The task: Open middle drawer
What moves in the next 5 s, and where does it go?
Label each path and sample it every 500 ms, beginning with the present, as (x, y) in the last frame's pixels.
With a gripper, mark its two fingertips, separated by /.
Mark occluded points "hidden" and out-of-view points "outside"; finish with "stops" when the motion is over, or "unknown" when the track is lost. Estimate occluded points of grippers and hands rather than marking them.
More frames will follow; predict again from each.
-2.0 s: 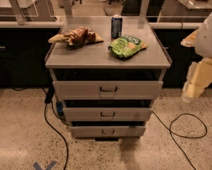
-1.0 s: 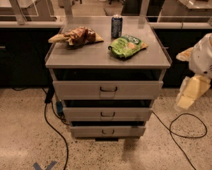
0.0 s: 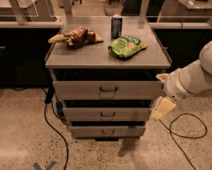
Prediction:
robot gripper: (156, 76)/(153, 119) (152, 82)/(151, 122) (146, 89)/(148, 125) (145, 95)/(148, 128) (144, 98)/(145, 133) (143, 100)/(142, 138) (143, 102)/(143, 139) (143, 104)/(142, 140) (141, 105)/(141, 140) (140, 107)/(139, 141) (135, 107)/(135, 140)

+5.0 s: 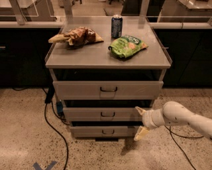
gray drawer with black handle: (108, 113) (108, 113) (108, 113) (108, 113) (108, 113) (108, 114) (108, 114) (108, 114) (108, 115) (108, 117) (108, 119)
robot gripper: (135, 107)/(135, 140) (131, 105)/(132, 136) (129, 104)/(131, 134) (128, 105)/(129, 133) (128, 106)/(127, 130) (128, 107)/(130, 135) (128, 107)/(130, 137) (128, 108)/(129, 135) (127, 109)/(126, 126) (126, 113)/(125, 125) (126, 117)/(125, 124)

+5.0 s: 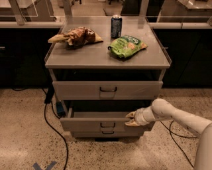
gray drawer with black handle: (108, 119) (108, 119) (108, 119) (108, 120) (108, 121) (108, 122) (108, 125) (108, 125) (108, 126) (108, 128) (108, 129)
robot gripper: (126, 117)/(125, 124) (126, 117)/(125, 124) (126, 118)/(125, 125) (126, 119)/(125, 126) (126, 122)/(126, 127) (126, 124)/(126, 130) (126, 130)/(126, 136) (126, 130)/(126, 137) (127, 133)/(126, 139) (127, 136)/(127, 142) (127, 137)/(127, 143)

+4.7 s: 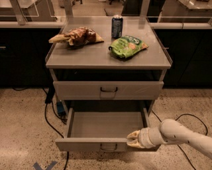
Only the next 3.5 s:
robot gripper: (127, 137)/(127, 143) (127, 137)/(127, 143) (127, 139)/(127, 145) (127, 141)/(127, 147) (127, 144)/(127, 150) (127, 145)/(127, 148) stops

